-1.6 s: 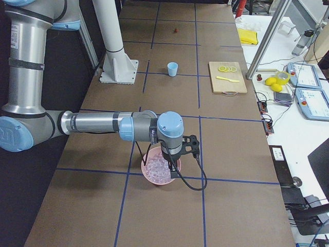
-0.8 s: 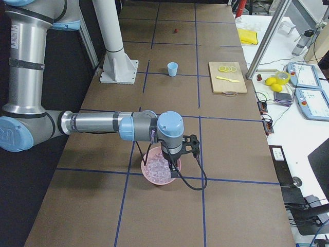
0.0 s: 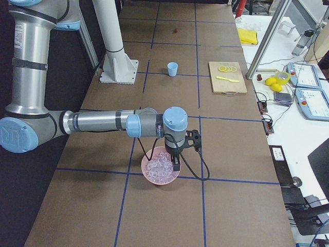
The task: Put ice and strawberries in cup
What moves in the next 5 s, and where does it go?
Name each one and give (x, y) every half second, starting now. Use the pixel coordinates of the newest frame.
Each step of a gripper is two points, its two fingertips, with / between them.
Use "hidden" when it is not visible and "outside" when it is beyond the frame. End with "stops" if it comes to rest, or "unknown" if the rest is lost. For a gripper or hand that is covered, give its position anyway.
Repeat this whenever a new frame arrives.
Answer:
clear ice cube: (171, 167) hidden hidden hidden hidden hidden hidden (171, 167) (173, 164) (176, 160) (180, 148)
robot's right gripper: (173, 149)/(175, 167) (170, 148)/(172, 165) (167, 150)/(170, 166) (167, 151)/(169, 166) (167, 152)/(171, 166) (167, 154)/(171, 168) (168, 156)/(171, 169) (167, 157)/(170, 169) (168, 162)/(168, 165) (174, 156)/(175, 160) (182, 139)/(182, 143)

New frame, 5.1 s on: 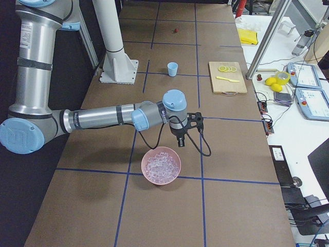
clear ice cube: (181, 146) (183, 113) (184, 80) (175, 65) (173, 63) (172, 64) hidden hidden hidden hidden hidden
robot's right gripper: (184, 135)/(185, 139) (191, 106)/(192, 109) (185, 80)/(185, 82) (176, 64)/(175, 66) (172, 60)/(172, 62) (173, 61)/(172, 63) (174, 57)/(173, 64) (180, 62)/(179, 70) (181, 79)/(184, 88) (177, 102)/(183, 113) (167, 124)/(175, 137)

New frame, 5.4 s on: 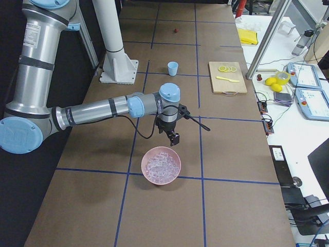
clear ice cube: (160, 166) (160, 166) (160, 166) (160, 166) (160, 166) (160, 166) (160, 166) (164, 157) (168, 145) (173, 133) (182, 108)
robot's right gripper: (161, 134)/(172, 146) (159, 145)/(172, 155) (161, 152)/(173, 163) (159, 155)/(170, 165) (157, 156)/(168, 166) (155, 159)/(166, 168) (156, 161)/(163, 168) (158, 163)/(161, 165) (161, 154)/(164, 157) (171, 132)/(173, 136) (183, 104)/(185, 107)

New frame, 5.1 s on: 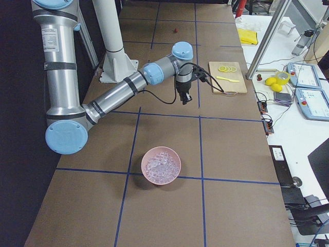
clear ice cube: (184, 103) (180, 90) (176, 77) (172, 63) (172, 63) (172, 64) hidden hidden hidden hidden hidden
robot's right gripper: (183, 99)/(185, 103) (178, 78)/(179, 81) (172, 66)/(173, 68) (171, 59)/(171, 61) (172, 62)/(172, 63) (172, 63)/(172, 65) (171, 58)/(172, 65) (175, 62)/(177, 70) (180, 80)/(185, 89) (177, 109)/(184, 121) (168, 130)/(175, 143)

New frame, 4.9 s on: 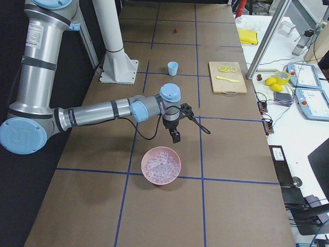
clear ice cube: (162, 179) (162, 179) (162, 179) (162, 179) (162, 179) (162, 179) (162, 179) (163, 177) (165, 173) (167, 170) (174, 156)
robot's right gripper: (168, 128)/(175, 141) (164, 144)/(172, 158) (160, 155)/(170, 167) (158, 161)/(168, 173) (156, 167)/(166, 178) (156, 168)/(165, 178) (155, 168)/(164, 178) (155, 169)/(162, 178) (156, 172)/(161, 176) (160, 165)/(164, 170) (177, 136)/(179, 141)

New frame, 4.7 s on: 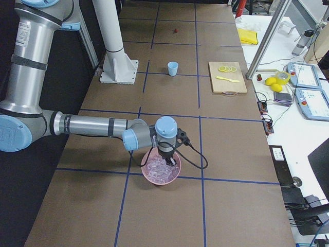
clear ice cube: (170, 165) (176, 151) (181, 106) (179, 85) (174, 75) (170, 64) hidden hidden hidden hidden hidden
robot's right gripper: (165, 158)/(168, 162) (181, 125)/(183, 130) (184, 96)/(185, 100) (176, 76)/(176, 79) (172, 63)/(172, 66) (170, 62)/(169, 64) (171, 60)/(171, 65) (177, 58)/(178, 65) (193, 68)/(196, 77) (205, 87)/(209, 98) (204, 122)/(211, 136)

